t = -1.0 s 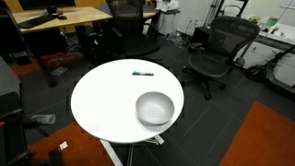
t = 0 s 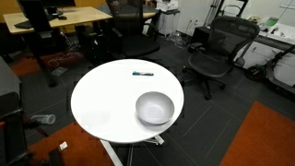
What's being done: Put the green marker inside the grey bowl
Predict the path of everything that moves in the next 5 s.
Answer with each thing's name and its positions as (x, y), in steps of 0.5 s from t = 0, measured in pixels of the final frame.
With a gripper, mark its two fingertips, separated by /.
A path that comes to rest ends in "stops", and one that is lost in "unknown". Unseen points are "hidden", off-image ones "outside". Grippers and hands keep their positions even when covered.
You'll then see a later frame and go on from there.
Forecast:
gripper: (52, 44)/(42, 26) (87, 40)/(83, 28) (114, 51)/(111, 40) (130, 57)/(128, 47) (140, 63)/(139, 54) (143, 70)/(142, 60) (143, 73)/(142, 64) (143, 76)/(142, 67) (142, 77)/(142, 72) (142, 76)/(142, 74) (145, 71)/(145, 69)

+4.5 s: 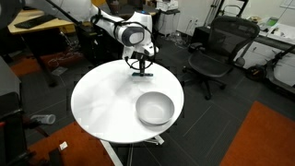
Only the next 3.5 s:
green marker: (142, 75) (145, 75) (149, 76) (150, 82) (151, 92) (153, 101) (153, 112) (153, 112)
gripper: (142, 76)/(142, 74) (145, 71)/(145, 69) (148, 73)/(149, 71) (147, 89)/(148, 87) (149, 101)/(150, 98) (150, 103)/(152, 99) (148, 107)/(153, 94) (148, 107)/(154, 92)

